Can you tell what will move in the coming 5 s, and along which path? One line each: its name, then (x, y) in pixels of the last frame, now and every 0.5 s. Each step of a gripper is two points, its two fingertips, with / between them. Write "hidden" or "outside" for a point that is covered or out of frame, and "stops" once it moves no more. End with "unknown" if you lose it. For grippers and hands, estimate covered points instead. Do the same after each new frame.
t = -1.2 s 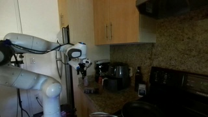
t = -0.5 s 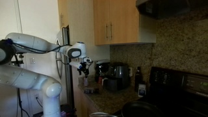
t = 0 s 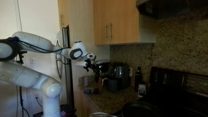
gripper: (95, 72)/(89, 71) (94, 71)/(88, 71) (94, 72)/(88, 72) (95, 77)/(90, 75) (102, 74)/(97, 73) (103, 74)/(97, 73) (106, 75)/(101, 74) (105, 74)/(100, 73) (106, 75)/(101, 74) (110, 76)/(105, 74) (110, 73)/(105, 71)

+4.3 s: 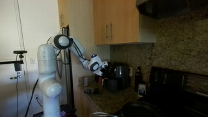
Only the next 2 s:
gripper: (109, 76)/(104, 75) (110, 73)/(105, 72) (110, 73)/(105, 71) (108, 72)/(103, 71) (105, 68)/(100, 67)

